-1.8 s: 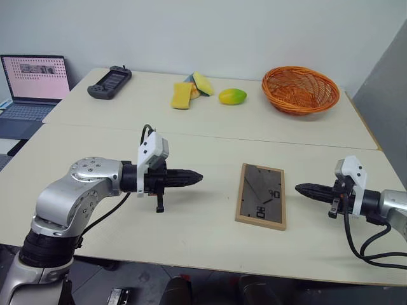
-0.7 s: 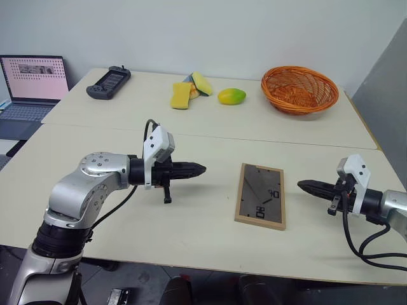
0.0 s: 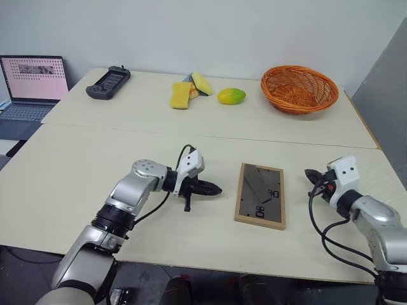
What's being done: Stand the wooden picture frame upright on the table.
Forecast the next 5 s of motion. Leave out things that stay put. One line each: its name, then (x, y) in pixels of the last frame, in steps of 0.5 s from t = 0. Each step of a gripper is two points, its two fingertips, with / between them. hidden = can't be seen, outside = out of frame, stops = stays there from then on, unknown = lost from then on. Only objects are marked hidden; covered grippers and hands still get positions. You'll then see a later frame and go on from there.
left gripper: (222, 190)/(221, 191) (227, 198)/(226, 200) (230, 202)/(229, 203) (236, 205)/(235, 206) (230, 202)/(229, 203) (221, 199)/(220, 201) (215, 199)/(214, 200) (223, 194)/(221, 196) (232, 194)/(227, 197) (237, 198)/(227, 204) (240, 199)/(228, 207)
right gripper: (305, 170)/(305, 172) (284, 175)/(285, 176) (281, 172)/(281, 173) (276, 168)/(276, 170) (277, 170)/(277, 171) (283, 176)/(284, 178) (290, 184)/(291, 186) (288, 186)/(288, 187) (295, 187)/(295, 188) (294, 192)/(294, 193) (282, 194)/(283, 195)

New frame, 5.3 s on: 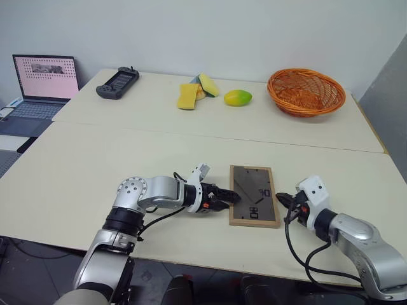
wooden picture frame: (252, 196) (252, 196) (248, 193) (242, 189) (240, 187) (237, 182) (224, 157) (231, 108) (247, 110) (249, 118) (248, 120)
left gripper: (241, 198)/(230, 207) (241, 198)/(230, 207) (241, 199)/(230, 207) (241, 198)/(231, 205) (239, 196)/(231, 201) (233, 190)/(228, 195) (218, 168)/(214, 171) (222, 130)/(218, 131) (230, 137)/(225, 133) (230, 145)/(225, 139) (231, 146)/(226, 140)
right gripper: (275, 194)/(276, 195) (277, 191)/(277, 193) (275, 199)/(276, 200) (263, 197)/(264, 199) (264, 199)/(265, 200) (268, 199)/(268, 200) (274, 198)/(275, 199) (276, 188)/(276, 189) (278, 136)/(277, 138) (272, 114)/(268, 120) (265, 120)/(258, 127)

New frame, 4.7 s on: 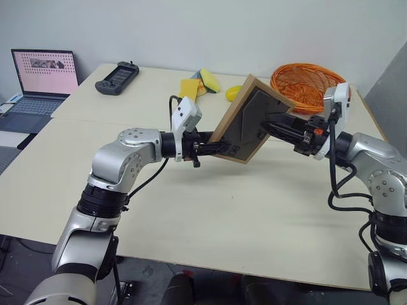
wooden picture frame: (249, 119) (248, 120) (248, 118) (249, 116) (247, 116) (247, 112) (245, 116) (244, 135) (244, 147) (243, 153) (242, 156)
left gripper: (231, 146)/(225, 140) (231, 146)/(226, 140) (231, 142)/(226, 137) (232, 141)/(227, 136) (230, 141)/(225, 136) (230, 135)/(225, 132) (229, 137)/(224, 136) (231, 151)/(226, 152) (231, 160)/(226, 161) (229, 164)/(225, 166) (229, 168)/(225, 169)
right gripper: (266, 116)/(261, 124) (264, 122)/(257, 130) (264, 125)/(257, 132) (268, 119)/(261, 127) (268, 118)/(260, 125) (275, 129)/(267, 137) (295, 134)/(287, 146) (286, 135)/(280, 154) (273, 130)/(268, 152) (271, 125)/(265, 147) (272, 129)/(265, 148)

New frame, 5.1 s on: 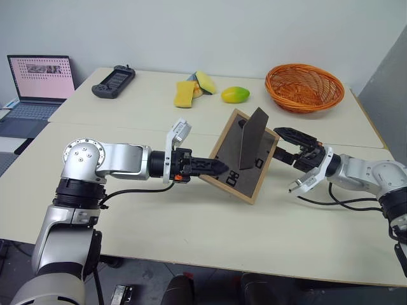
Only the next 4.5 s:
wooden picture frame: (242, 156) (245, 153) (245, 152) (243, 155) (241, 143) (238, 112) (219, 129) (212, 154) (211, 166) (213, 167)
left gripper: (229, 168)/(225, 170) (231, 165)/(227, 166) (231, 164)/(227, 165) (231, 160)/(224, 166) (219, 165)/(210, 166) (198, 184)/(190, 168) (183, 191)/(173, 172) (178, 186)/(168, 167) (179, 181)/(168, 163) (180, 178)/(169, 160)
right gripper: (273, 129)/(266, 148) (265, 137)/(265, 146) (266, 135)/(266, 144) (265, 138)/(264, 146) (262, 134)/(260, 142) (258, 121)/(250, 131) (235, 150)/(227, 157) (225, 172)/(219, 180) (223, 183)/(218, 191) (225, 180)/(218, 193)

